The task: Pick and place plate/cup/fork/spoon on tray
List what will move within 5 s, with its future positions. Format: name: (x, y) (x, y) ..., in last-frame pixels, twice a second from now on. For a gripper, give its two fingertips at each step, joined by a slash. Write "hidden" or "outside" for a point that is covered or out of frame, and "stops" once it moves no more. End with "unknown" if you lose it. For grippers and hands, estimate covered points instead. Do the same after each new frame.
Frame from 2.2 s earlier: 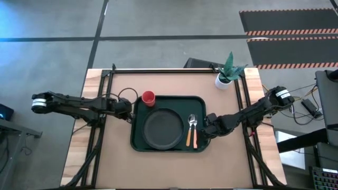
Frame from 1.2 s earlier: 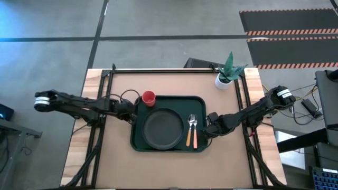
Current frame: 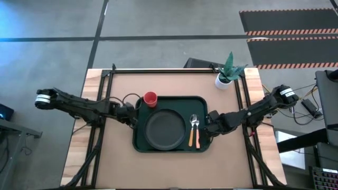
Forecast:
robot's left gripper: (134, 121)/(134, 121) (129, 105)/(129, 105) stops
robot's right gripper: (210, 127)/(210, 127) (203, 108)/(203, 108) (196, 126)/(196, 126) (192, 133)/(192, 133) (193, 136)/(193, 136) (195, 133)/(195, 133) (194, 133)/(194, 133) stops

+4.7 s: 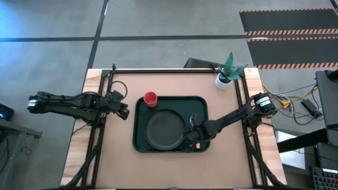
spoon with orange handle: (192, 129) (192, 129) (191, 129) (189, 130) (187, 132) (187, 132) (187, 132) (187, 134) (187, 135) stops
robot's right gripper: (195, 129)/(195, 129) (194, 130)/(194, 130) (193, 129)/(193, 129) (190, 132)/(190, 132) (188, 133)/(188, 133) (193, 129)/(193, 129) (189, 125)/(189, 125) (185, 125)/(185, 125) (185, 129)/(186, 129) (187, 134)/(187, 134) (191, 138)/(191, 138)

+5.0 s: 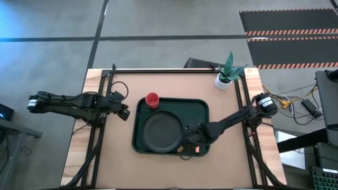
spoon with orange handle: (187, 138) (187, 138) (188, 138) (186, 136) (184, 134) (183, 132) (183, 137) (182, 138) (182, 138) (182, 136) (183, 134)
robot's right gripper: (191, 138)/(191, 138) (193, 136)/(193, 136) (194, 135)/(194, 135) (193, 133)/(193, 133) (190, 130)/(190, 130) (187, 125)/(187, 125) (187, 132)/(187, 132) (186, 135)/(186, 135) (192, 136)/(192, 136) (191, 131)/(191, 131) (191, 125)/(191, 125)

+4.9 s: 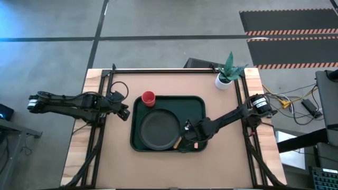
spoon with orange handle: (183, 134) (184, 132) (186, 130) stops
robot's right gripper: (191, 126)/(191, 126) (191, 121)/(191, 121) (191, 119)/(191, 119) (190, 117)/(190, 117) (198, 118)/(198, 118) (198, 123)/(198, 123) (197, 122)/(198, 122) (198, 122)/(198, 122) (196, 122)/(196, 122) (196, 119)/(196, 119) (193, 115)/(193, 115)

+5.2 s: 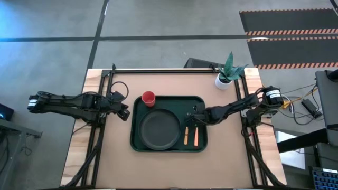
robot's left gripper: (128, 106)/(128, 106) (128, 106)/(128, 106) (128, 106)/(128, 106) (128, 106)/(128, 106) (128, 106)/(128, 106) (128, 107)/(128, 107) (128, 108)/(128, 108) (128, 108)/(128, 108) (128, 105)/(128, 105) (125, 98)/(125, 98) (120, 101)/(120, 101)
robot's right gripper: (193, 116)/(193, 116) (198, 119)/(198, 119) (194, 119)/(194, 119) (198, 119)/(198, 119) (195, 120)/(195, 120) (194, 120)/(194, 120) (197, 120)/(197, 120) (197, 119)/(197, 119) (192, 114)/(192, 114) (177, 105)/(177, 105) (176, 99)/(176, 99)

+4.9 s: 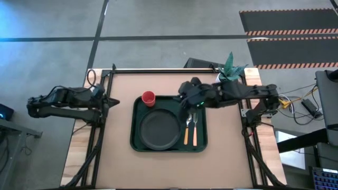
robot's left gripper: (121, 102)/(121, 102) (119, 100)/(119, 100) (114, 111)/(114, 111) (120, 115)/(120, 115) (122, 115)/(122, 115) (130, 118)/(130, 118) (131, 119)/(131, 119) (131, 119)/(131, 119) (131, 119)/(131, 119) (130, 123)/(130, 123) (131, 120)/(131, 120)
robot's right gripper: (174, 97)/(174, 97) (194, 104)/(194, 104) (217, 97)/(217, 97) (220, 114)/(220, 114) (225, 119)/(224, 119) (221, 123)/(221, 123) (217, 126)/(217, 126) (213, 115)/(213, 115) (213, 116)/(213, 116) stops

